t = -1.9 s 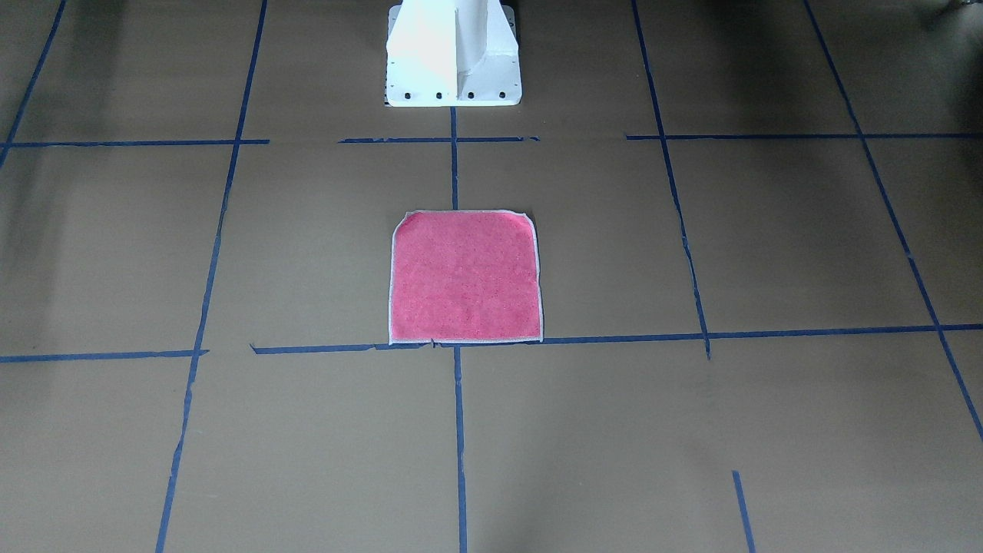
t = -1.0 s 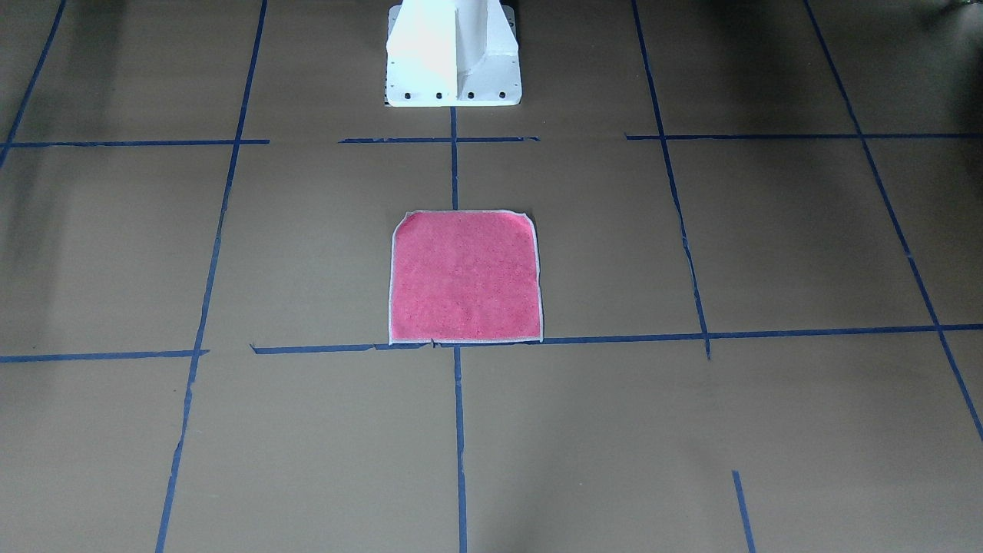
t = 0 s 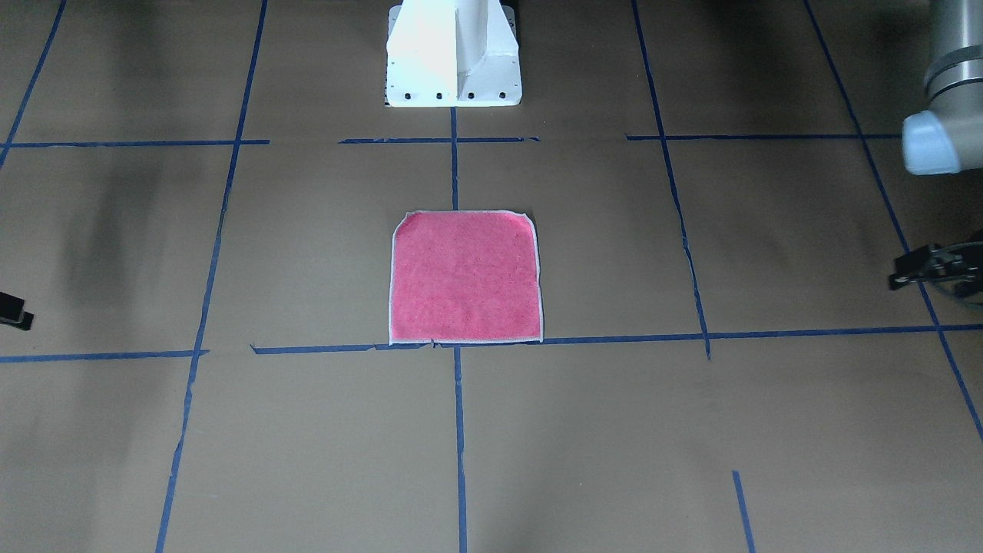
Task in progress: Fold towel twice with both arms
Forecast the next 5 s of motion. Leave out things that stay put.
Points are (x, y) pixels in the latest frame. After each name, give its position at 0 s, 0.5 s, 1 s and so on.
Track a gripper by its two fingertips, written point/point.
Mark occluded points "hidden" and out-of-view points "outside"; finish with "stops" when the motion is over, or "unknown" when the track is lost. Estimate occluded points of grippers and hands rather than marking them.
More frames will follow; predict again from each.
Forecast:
robot's left gripper: (955, 292)/(895, 283) (768, 300)/(712, 299) (634, 252)/(581, 261) (561, 202)/(517, 224) (535, 189)/(500, 218) (538, 192)/(505, 223) (545, 202)/(512, 233) (549, 207)/(515, 237) (548, 207)/(515, 236) (538, 214)/(517, 233) (532, 215)/(515, 230)
robot's right gripper: (30, 323)/outside (193, 302)/(133, 295) (300, 257)/(246, 244) (366, 232)/(317, 214) (406, 229)/(361, 207) (420, 225)/(376, 204) stops

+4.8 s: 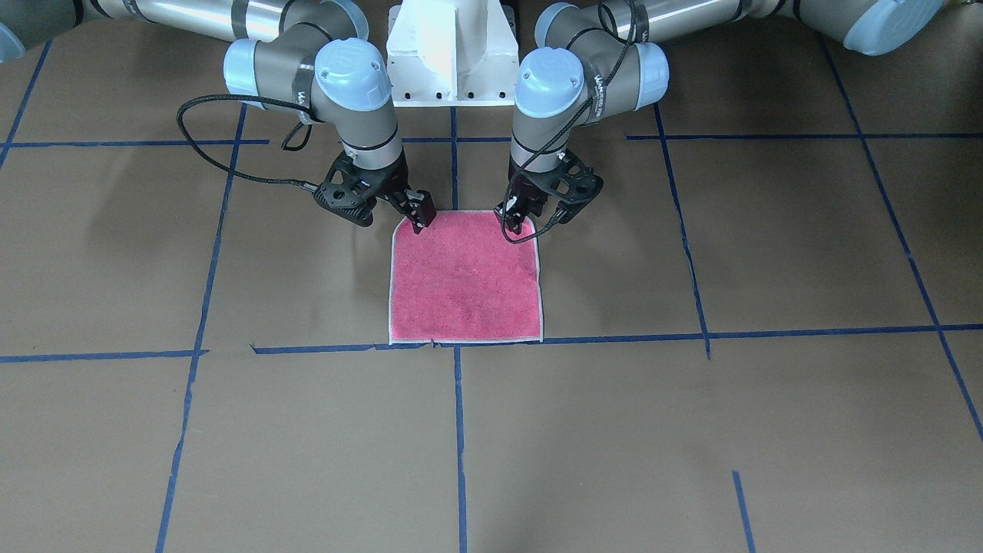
robot's right gripper: (420, 232)/(376, 211) (419, 233)/(376, 211) (420, 232)/(376, 211) (420, 232)/(376, 211) (419, 237)/(376, 215) (429, 239)/(387, 217) (430, 236)/(393, 217) (419, 232)/(406, 225) stops

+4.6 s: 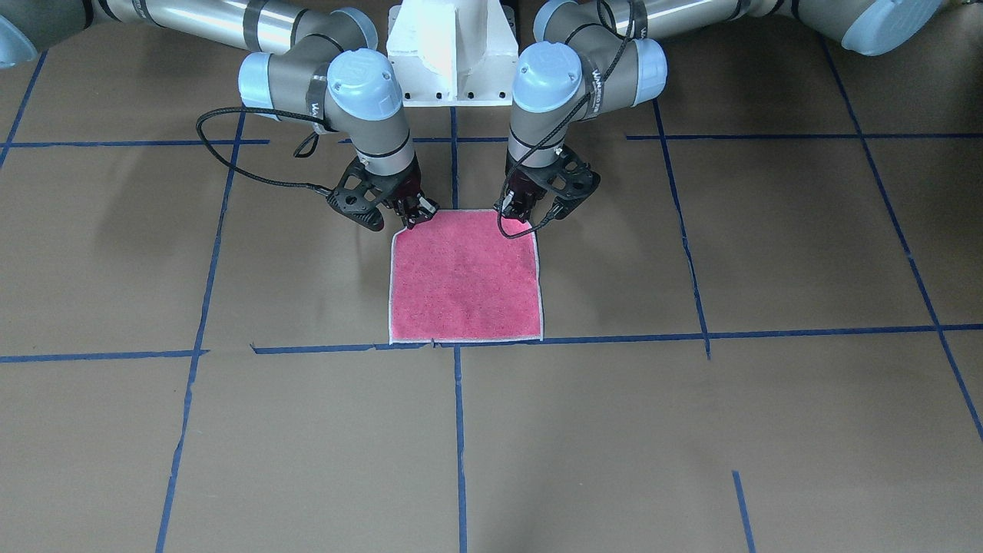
pink and grey towel: (465, 276) (467, 271) (468, 265) (470, 259) (470, 251) (471, 244) (471, 236) (472, 238) (472, 242) (472, 247) (472, 255)
robot's left gripper: (522, 219)/(522, 219) (523, 218)/(523, 218) (527, 205)/(527, 206) (534, 191)/(534, 191) (531, 185)/(531, 185) (524, 175)/(523, 176) (521, 169)/(521, 170) (524, 174)/(524, 175) (532, 186)/(532, 187) (535, 198)/(535, 199) (532, 215)/(532, 216)
robot's right gripper: (413, 228)/(413, 228) (411, 229)/(411, 229) (404, 222)/(404, 222) (395, 207)/(395, 207) (396, 198)/(396, 197) (406, 187)/(405, 187) (409, 178)/(409, 178) (407, 184)/(407, 184) (400, 198)/(400, 198) (401, 206)/(400, 205) (404, 223)/(404, 223)

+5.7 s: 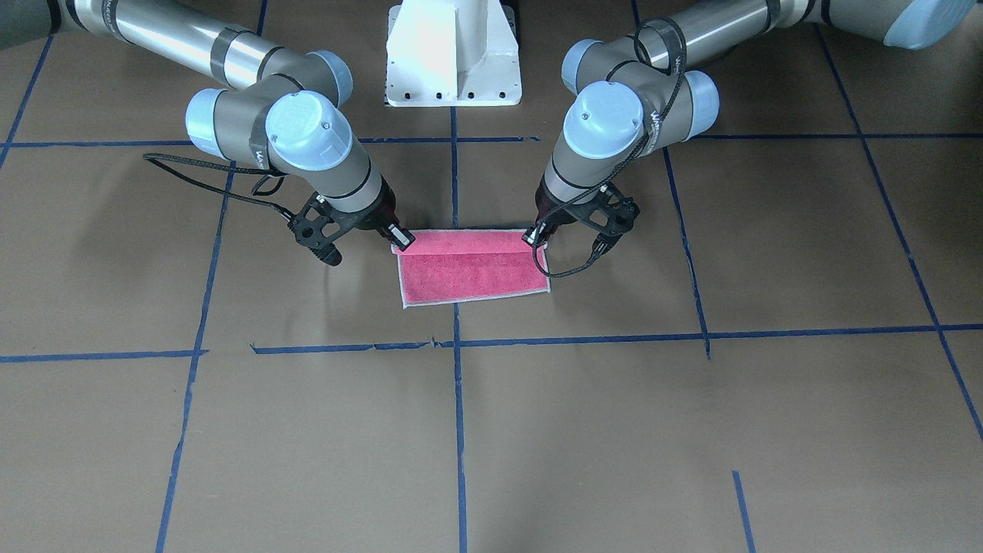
robot's left gripper: (540, 240)/(540, 240) (545, 247)/(545, 247) (544, 252)/(544, 253) (543, 259)/(543, 259) (562, 260)/(538, 282) (605, 280)/(564, 306) (632, 289)/(583, 300) (611, 278)/(561, 280) (590, 264)/(542, 269) (571, 247)/(526, 257) (560, 235)/(516, 244)
robot's right gripper: (400, 244)/(400, 244) (399, 248)/(399, 248) (400, 251)/(400, 251) (403, 262)/(400, 260) (402, 301)/(375, 280) (353, 331)/(311, 306) (252, 330)/(200, 317) (113, 326)/(51, 325) outside outside outside

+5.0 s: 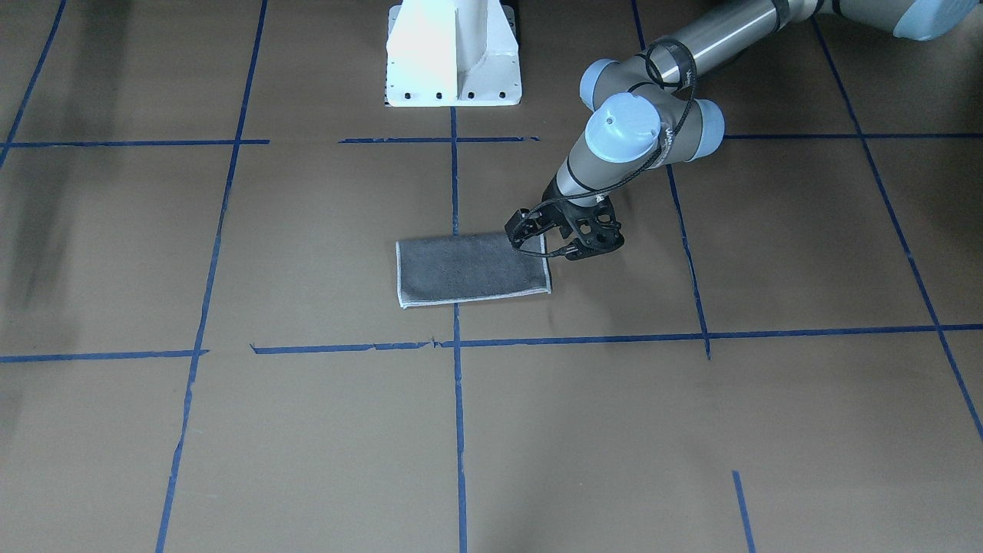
pink and grey towel: (473, 267) (473, 267) (473, 267) (472, 268) (470, 270) (463, 271) (454, 273) (444, 275) (436, 277) (429, 279) (426, 280)
robot's left gripper: (560, 235)/(516, 245) (554, 234)/(516, 242) (548, 237)/(521, 243) (541, 238)/(523, 242) (530, 239)/(528, 239) (517, 238)/(516, 239) (492, 247)/(491, 247) (448, 254)/(447, 254) (415, 266)/(414, 266) (392, 267)/(391, 267) (389, 266)/(383, 263)

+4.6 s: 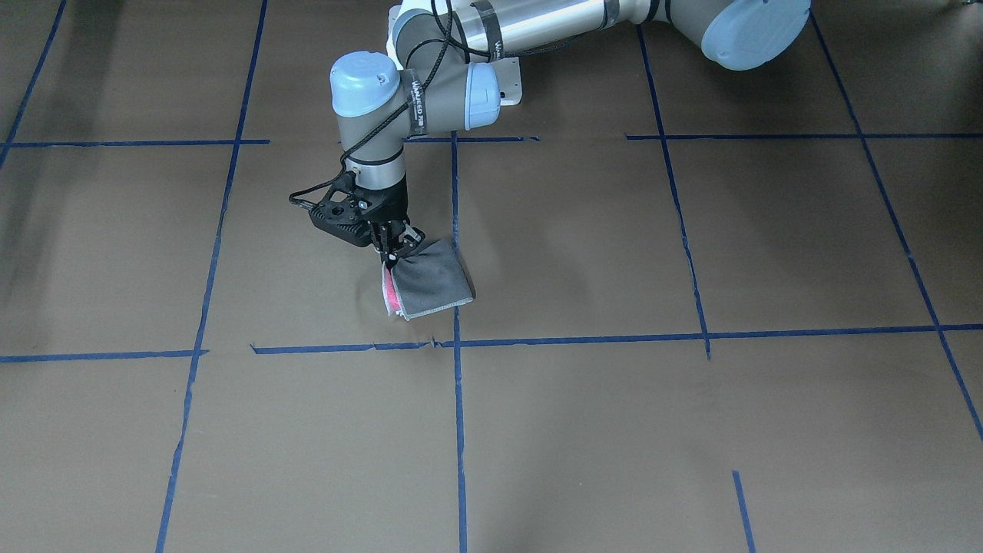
robot's left gripper: (390, 266)/(389, 265) (390, 268)/(376, 261) (396, 267)/(349, 244) (485, 288)/(429, 266) (667, 304)/(606, 286) (870, 307)/(808, 290) outside/(931, 256) outside outside outside outside

